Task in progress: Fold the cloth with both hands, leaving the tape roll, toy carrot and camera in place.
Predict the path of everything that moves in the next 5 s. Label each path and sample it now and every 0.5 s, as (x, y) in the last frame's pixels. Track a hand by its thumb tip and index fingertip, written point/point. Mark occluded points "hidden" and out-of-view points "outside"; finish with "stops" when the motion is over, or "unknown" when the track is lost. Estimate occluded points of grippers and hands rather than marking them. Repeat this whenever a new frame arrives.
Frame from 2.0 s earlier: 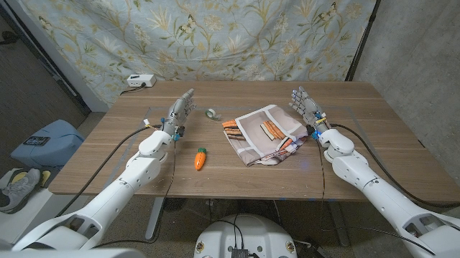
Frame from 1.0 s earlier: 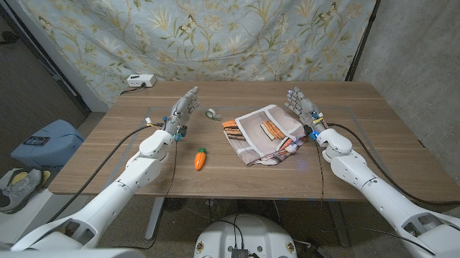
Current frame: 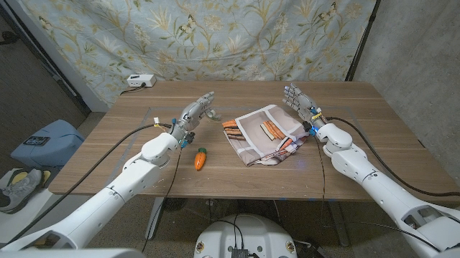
left robot hand: (205, 101)/(213, 92) (217, 105)/(226, 97) (222, 112)/(229, 103) (227, 118)/(235, 110) (231, 124)/(240, 117) (232, 133)/(243, 123) (236, 140)/(246, 129) (241, 146)/(248, 136) (247, 151)/(253, 141) (248, 154)/(254, 146) (249, 156)/(253, 150)

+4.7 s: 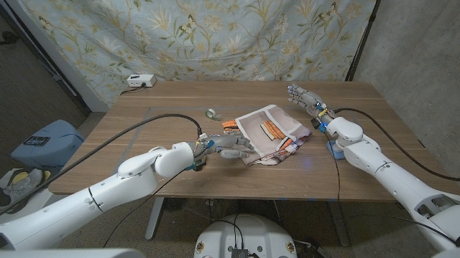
right robot hand: (295, 94)/(290, 85) (293, 93)/(289, 84) (291, 91)/(288, 83) (287, 90)/(284, 82) (281, 90)/(276, 84) (277, 92)/(271, 87) (275, 94)/(268, 90) (274, 96)/(268, 95) (275, 97)/(270, 99) (275, 99)/(272, 103) (275, 102)/(271, 105)

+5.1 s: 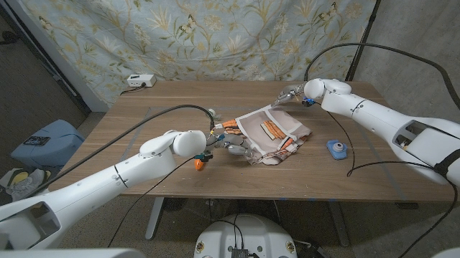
right robot hand: (275, 103)/(271, 106) (273, 105)/(269, 108) (272, 106)/(268, 109) (271, 107)/(268, 110) (271, 107)/(270, 106) (271, 107)/(273, 101) (270, 107)/(273, 100) (268, 106)/(271, 99) (265, 105)/(268, 98) (263, 104)/(266, 97) (262, 103)/(264, 96)

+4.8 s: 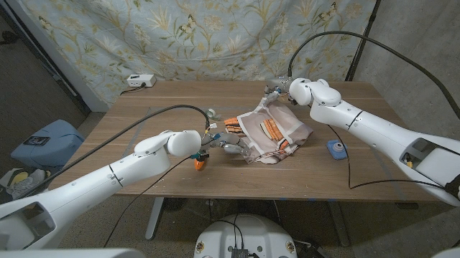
pale pink cloth with orange pattern: (269, 132) (268, 132) (267, 131) (266, 131) (262, 131) (260, 132) (258, 132) (256, 134) (255, 135) stops
left robot hand: (248, 151)/(250, 155) (249, 151)/(251, 155) (249, 150)/(252, 155) (249, 150)/(252, 155) (249, 150)/(251, 155) (248, 150)/(250, 154) (247, 149)/(249, 153) (245, 147)/(248, 152) (243, 139)/(248, 145) (241, 133)/(248, 138) (239, 131)/(246, 135)
right robot hand: (262, 103)/(265, 96) (261, 103)/(263, 96) (259, 102)/(261, 96) (255, 102)/(256, 95) (247, 102)/(248, 95) (241, 103)/(242, 97) (235, 106)/(236, 99) (230, 109)/(230, 102) (226, 113)/(226, 106) (225, 115)/(224, 109) (224, 116)/(223, 110)

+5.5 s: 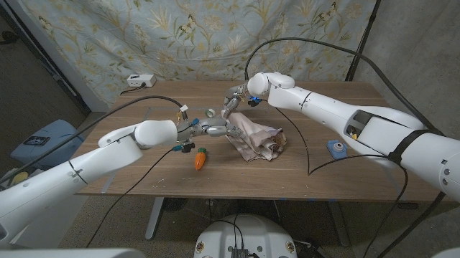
left robot hand: (235, 132)/(243, 134) (234, 133)/(242, 135) (235, 133)/(243, 135) (237, 131)/(247, 134) (240, 133)/(249, 135) (239, 138)/(248, 143) (237, 144)/(245, 150) (235, 146)/(243, 151) (233, 146)/(241, 152) stops
right robot hand: (224, 117)/(223, 111) (222, 116)/(218, 115) (221, 117)/(215, 117) (220, 115)/(214, 117) (220, 113)/(214, 116) (221, 111)/(215, 116) (223, 109)/(218, 114) (225, 108)/(221, 112) (228, 110)/(223, 113) (226, 112)/(221, 115) (227, 116)/(222, 119)

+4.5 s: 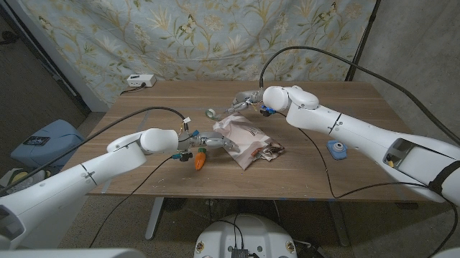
right robot hand: (226, 112)/(221, 115) (227, 116)/(222, 119) (227, 119)/(222, 121) (227, 120)/(223, 122) (229, 119)/(226, 121) (231, 119)/(230, 121) (234, 121)/(235, 122) (237, 126)/(240, 124) (237, 130)/(243, 129) (236, 130)/(243, 129) (235, 126)/(241, 124)

